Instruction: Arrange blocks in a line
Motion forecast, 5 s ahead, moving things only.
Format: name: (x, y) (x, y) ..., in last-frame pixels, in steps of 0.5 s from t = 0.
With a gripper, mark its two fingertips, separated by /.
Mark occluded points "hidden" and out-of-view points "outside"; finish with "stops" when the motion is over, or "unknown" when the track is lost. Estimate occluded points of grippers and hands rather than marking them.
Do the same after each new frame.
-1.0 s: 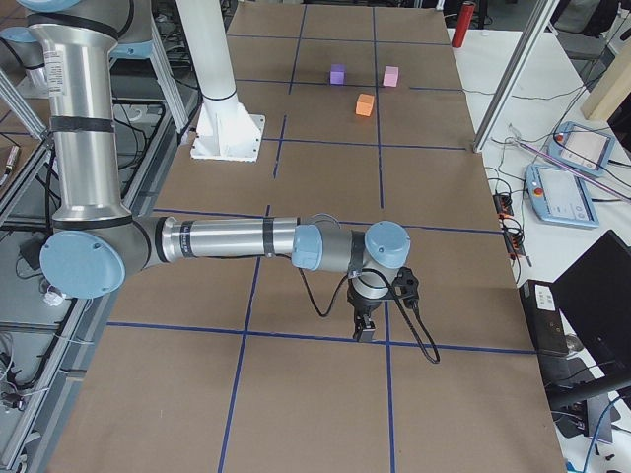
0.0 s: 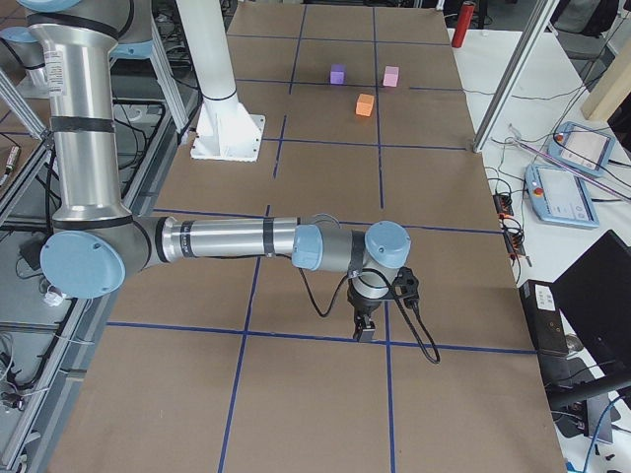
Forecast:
orange block: (365, 104) (365, 104) (365, 104) (365, 104) (365, 104) (367, 100) (370, 93) (370, 83) (369, 79) (368, 75) (368, 74)
right gripper: outside outside outside (362, 102)/(364, 94) (357, 109)/(360, 102) (359, 106)/(361, 99) (362, 99)/(364, 92) (364, 86)/(366, 79) (366, 80)/(367, 73) (367, 73)/(367, 66) (378, 46)/(378, 39)

